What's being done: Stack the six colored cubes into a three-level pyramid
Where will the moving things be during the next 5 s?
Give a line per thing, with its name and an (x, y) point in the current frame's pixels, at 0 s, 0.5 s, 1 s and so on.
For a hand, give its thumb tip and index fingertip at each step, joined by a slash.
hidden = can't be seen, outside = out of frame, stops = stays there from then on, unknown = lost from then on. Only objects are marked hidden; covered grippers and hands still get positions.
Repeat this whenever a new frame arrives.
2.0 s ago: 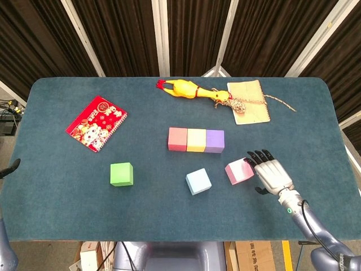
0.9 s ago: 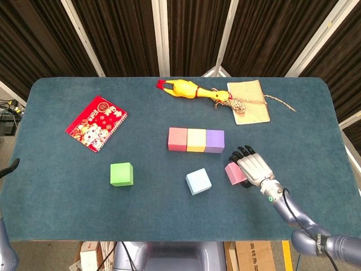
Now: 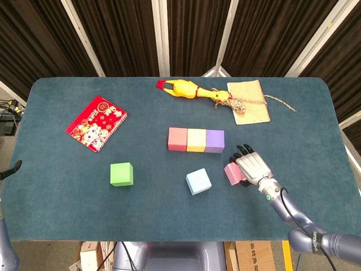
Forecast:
pink cube: (238, 172) (238, 171) (249, 165) (258, 150) (239, 139) (216, 129) (212, 126) (208, 130) (207, 131) (204, 133) (205, 133)
left robot hand: (21, 161)/(0, 133) (21, 161)/(0, 133) (18, 161)/(0, 133) (14, 161)/(0, 133) (8, 161)/(0, 135) (4, 162)/(0, 135) (6, 162)/(0, 135) (8, 161)/(0, 135) stops
right robot hand: (240, 182)/(230, 161) (239, 182)/(231, 160) (250, 176)/(243, 153) (258, 161)/(254, 136) (236, 148)/(236, 122) (211, 137)/(211, 111) (207, 135)/(207, 109) (204, 138)/(205, 113) (203, 140)/(205, 115) (201, 143)/(201, 117) (201, 142)/(202, 117)

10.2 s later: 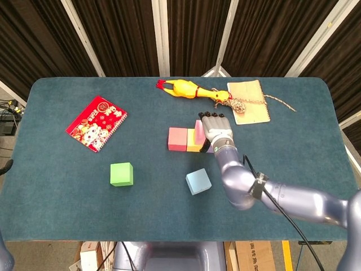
left robot hand: (12, 160)/(0, 135) (21, 163)/(3, 132) (33, 166)/(18, 129) (52, 173)/(50, 133) (82, 186)/(89, 146) (94, 190)/(103, 153) (105, 189)/(112, 154) (113, 188)/(119, 155) (117, 186)/(122, 158) (118, 185)/(122, 160) (115, 184)/(120, 160)
right robot hand: (202, 151)/(200, 114) (233, 140)/(235, 96) (286, 152)/(297, 104) (307, 187)/(323, 144) (308, 201)/(324, 161) (312, 209)/(325, 168) (313, 207)/(328, 167) (315, 207)/(331, 166) (315, 207)/(331, 166) (316, 206)/(333, 166) (317, 205)/(336, 165)

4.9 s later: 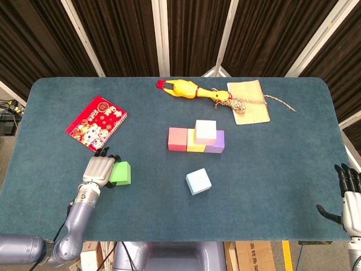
green cube: (120, 173) (119, 173) (119, 172) (123, 165) (138, 143) (159, 125) (167, 128) (173, 128) (177, 130) (177, 129) (178, 127)
left robot hand: (116, 184)/(120, 160) (114, 185)/(119, 160) (114, 184)/(118, 159) (117, 175)/(120, 151) (130, 153)/(136, 129) (152, 134)/(159, 111) (160, 135)/(167, 113) (166, 137)/(173, 113) (169, 139)/(176, 115) (169, 138)/(178, 114) (170, 137)/(179, 112)
right robot hand: (317, 205)/(336, 165) (317, 205)/(336, 165) (317, 205)/(337, 165) (319, 204)/(338, 165) (320, 203)/(339, 164) (322, 201)/(342, 163) (324, 200)/(345, 163) (323, 200)/(344, 162) (325, 200)/(346, 162) stops

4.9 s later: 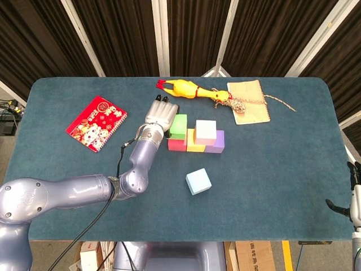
green cube: (177, 127) (179, 127) (180, 129) (181, 131) (183, 131) (183, 130) (184, 130) stops
left robot hand: (169, 137)/(178, 112) (170, 137)/(180, 112) (172, 138)/(182, 114) (174, 139)/(183, 116) (175, 140)/(184, 117) (176, 139)/(185, 116) (177, 140)/(186, 116) stops

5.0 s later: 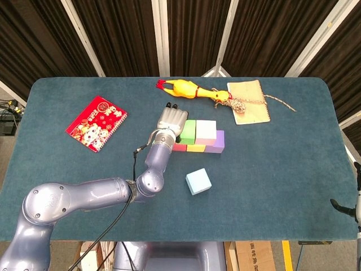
left robot hand: (178, 142)/(187, 118) (178, 142)/(187, 118) (179, 142)/(187, 113) (177, 144)/(188, 110) (163, 135)/(173, 98) (137, 141)/(146, 107) (138, 151)/(149, 119) (148, 157)/(158, 126) (151, 156)/(161, 125) (151, 156)/(161, 125) (154, 157)/(163, 127)
right robot hand: (331, 200)/(355, 163) (331, 199)/(355, 163) (332, 200)/(355, 163) (332, 200)/(356, 163) (330, 199)/(353, 163) (307, 190)/(319, 150) (281, 189)/(282, 151) (260, 186)/(258, 150) (246, 184)/(242, 149) (239, 181)/(235, 147) (229, 176)/(225, 143)

